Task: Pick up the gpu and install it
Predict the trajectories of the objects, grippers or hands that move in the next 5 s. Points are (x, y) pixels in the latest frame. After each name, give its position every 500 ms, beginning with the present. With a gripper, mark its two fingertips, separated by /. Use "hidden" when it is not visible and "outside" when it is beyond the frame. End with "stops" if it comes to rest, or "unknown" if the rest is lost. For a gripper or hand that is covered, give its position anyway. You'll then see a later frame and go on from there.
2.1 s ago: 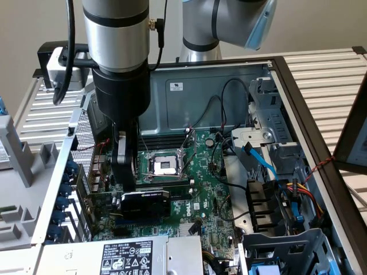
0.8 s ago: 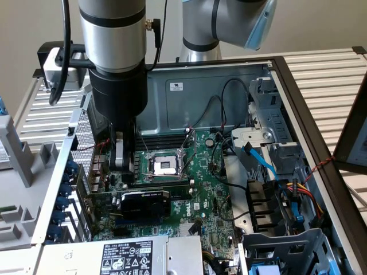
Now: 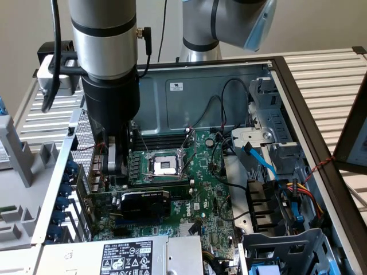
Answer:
gripper: (127, 191)/(127, 191) (126, 191)/(126, 191) (127, 194)/(127, 194) (128, 196)/(127, 197) (127, 198)/(127, 198) (128, 199)/(128, 199) (129, 199)/(129, 199) stops

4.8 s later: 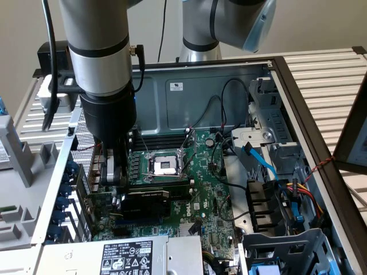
gripper: (128, 202)/(128, 202) (128, 202)/(127, 202) (127, 202)/(127, 202) (127, 202)/(127, 202) (127, 202)/(127, 203) (128, 203)/(127, 203) (128, 203)/(128, 203) (127, 203)/(127, 203) (126, 200)/(126, 200) (129, 194)/(129, 195) (140, 195)/(140, 195)

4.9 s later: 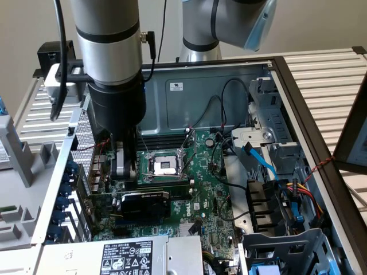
gripper: (137, 195)/(137, 195) (152, 194)/(152, 194) (156, 196)/(156, 196) (155, 198)/(155, 198) (155, 199)/(155, 200) (153, 200)/(153, 201) (152, 201)/(152, 201) stops

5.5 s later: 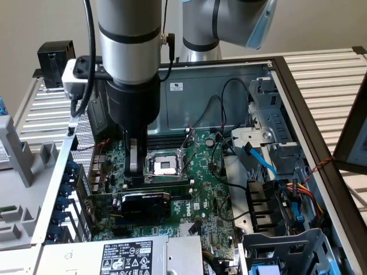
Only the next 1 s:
gripper: (147, 191)/(147, 191) (142, 178)/(142, 178) (142, 177)/(142, 177)

